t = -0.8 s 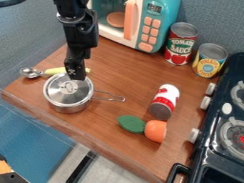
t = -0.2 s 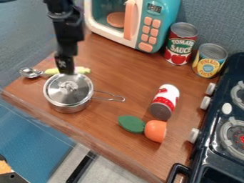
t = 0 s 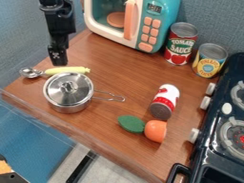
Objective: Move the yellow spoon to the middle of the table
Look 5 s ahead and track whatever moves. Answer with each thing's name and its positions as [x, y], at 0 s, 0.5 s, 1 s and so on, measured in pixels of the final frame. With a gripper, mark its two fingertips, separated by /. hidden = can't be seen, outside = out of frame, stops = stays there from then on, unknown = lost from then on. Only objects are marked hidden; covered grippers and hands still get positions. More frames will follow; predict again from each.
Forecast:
yellow-handled spoon: [55, 71] [55, 71] [55, 71] [55, 71] [56, 71] [56, 67] [83, 55] [113, 62] [143, 70] [154, 74] [151, 76]
black robot gripper: [59, 65]/[64, 58] [47, 66]/[52, 59] [47, 72]/[52, 64] [54, 74]/[58, 66] [58, 74]/[61, 70] [58, 72]/[61, 67] [84, 62]/[87, 57] [113, 69]/[116, 64] [142, 77]/[145, 72] [152, 80]/[155, 74] [149, 80]/[154, 73]

